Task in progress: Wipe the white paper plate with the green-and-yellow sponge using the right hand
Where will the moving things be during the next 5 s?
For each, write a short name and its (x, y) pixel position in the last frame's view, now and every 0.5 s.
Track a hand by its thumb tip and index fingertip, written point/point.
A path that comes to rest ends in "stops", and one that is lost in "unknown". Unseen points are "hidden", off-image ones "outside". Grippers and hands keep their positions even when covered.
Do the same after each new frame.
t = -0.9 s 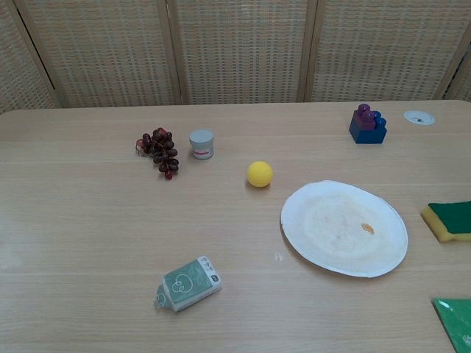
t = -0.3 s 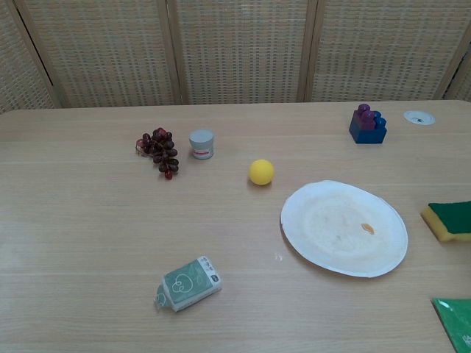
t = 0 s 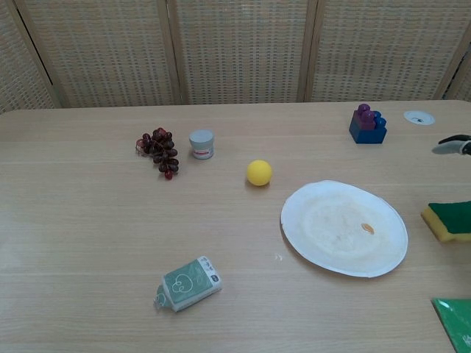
green-and-yellow sponge: (458, 221) (458, 221) (458, 221) (455, 219) (443, 201) (381, 204) (348, 207) (358, 220) (364, 229) (354, 221) (346, 220)
five-fingered robot hand: (470, 202)/(433, 151) (470, 221)/(422, 169) (467, 233)/(422, 188) (453, 232)/(425, 202) (431, 213)/(414, 188) (371, 209)/(354, 184) (337, 211)/(324, 187) (347, 222)/(335, 199) (349, 234)/(338, 211) (339, 225)/(329, 205) (331, 221)/(322, 203)

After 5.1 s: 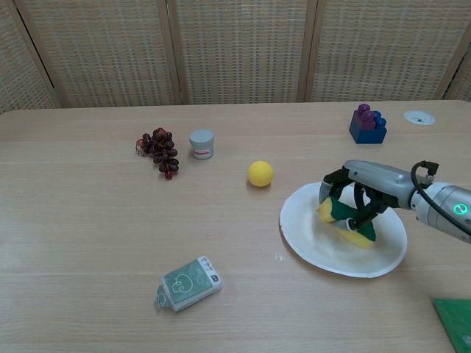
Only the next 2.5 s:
green-and-yellow sponge: (347, 222) (350, 224) (355, 226) (363, 188) (409, 179) (394, 193)
five-fingered robot hand: (331, 223)/(322, 205) (336, 226)/(326, 209) (342, 229)/(330, 213) (346, 190)/(338, 173) (393, 180)/(383, 157) (387, 189)/(366, 139)

